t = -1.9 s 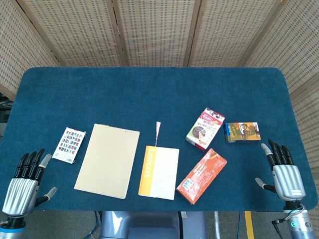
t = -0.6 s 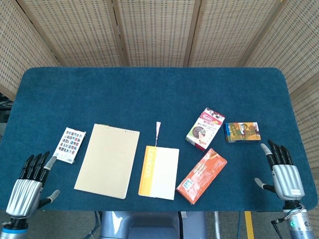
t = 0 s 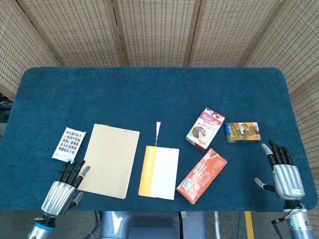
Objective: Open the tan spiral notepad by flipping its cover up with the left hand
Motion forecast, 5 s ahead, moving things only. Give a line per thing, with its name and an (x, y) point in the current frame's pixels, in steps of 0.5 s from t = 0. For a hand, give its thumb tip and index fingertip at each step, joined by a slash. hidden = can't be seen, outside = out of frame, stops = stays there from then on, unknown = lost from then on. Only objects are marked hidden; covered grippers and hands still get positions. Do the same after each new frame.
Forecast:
tan spiral notepad: (107, 161) (107, 161) (107, 161) (107, 161) (108, 159) (109, 157) (111, 153) (111, 148) (112, 143) (112, 139) (111, 138)
left robot hand: (82, 193)/(89, 167) (90, 195)/(100, 173) (94, 196)/(105, 174) (98, 194)/(109, 173) (101, 192)/(112, 172) (103, 191)/(114, 171) (104, 185)/(114, 166) (104, 180)/(114, 161) (103, 172)/(112, 152) (102, 166)/(110, 146) (99, 161)/(106, 147)

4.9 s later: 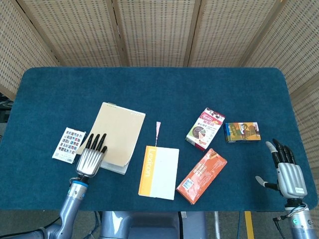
tan spiral notepad: (111, 137) (110, 138) (107, 144) (102, 155) (97, 167) (91, 176) (89, 183) (90, 181) (94, 174) (97, 165) (98, 161)
left robot hand: (100, 162)/(106, 147) (98, 159)/(104, 146) (94, 165)/(100, 152) (89, 176)/(97, 163) (82, 189)/(90, 176) (75, 200)/(84, 187) (71, 206)/(82, 193) (73, 196)/(83, 183) (80, 176)/(88, 162) (85, 153)/(92, 140) (89, 139)/(96, 126)

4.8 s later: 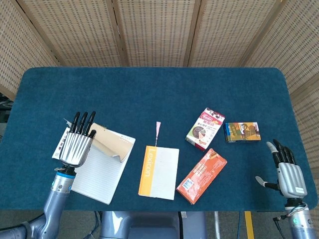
tan spiral notepad: (98, 162) (99, 159) (100, 156) (101, 151) (103, 147) (104, 145) (106, 143) (111, 139) stops
left robot hand: (88, 143)/(95, 130) (91, 132)/(97, 120) (93, 121)/(97, 109) (101, 111)/(105, 100) (108, 104)/(112, 93) (112, 99)/(116, 88) (114, 97)/(118, 85) (116, 97)/(121, 80) (119, 99)/(124, 77) (116, 111)/(119, 84) (96, 146)/(95, 117)
right robot hand: (256, 177)/(267, 142) (255, 177)/(266, 143) (255, 178)/(266, 143) (255, 178)/(265, 143) (254, 178)/(265, 143) (253, 177)/(264, 143) (252, 177)/(263, 143) (251, 177)/(262, 143) (250, 177)/(262, 143) (249, 177)/(260, 143) (246, 178)/(257, 144)

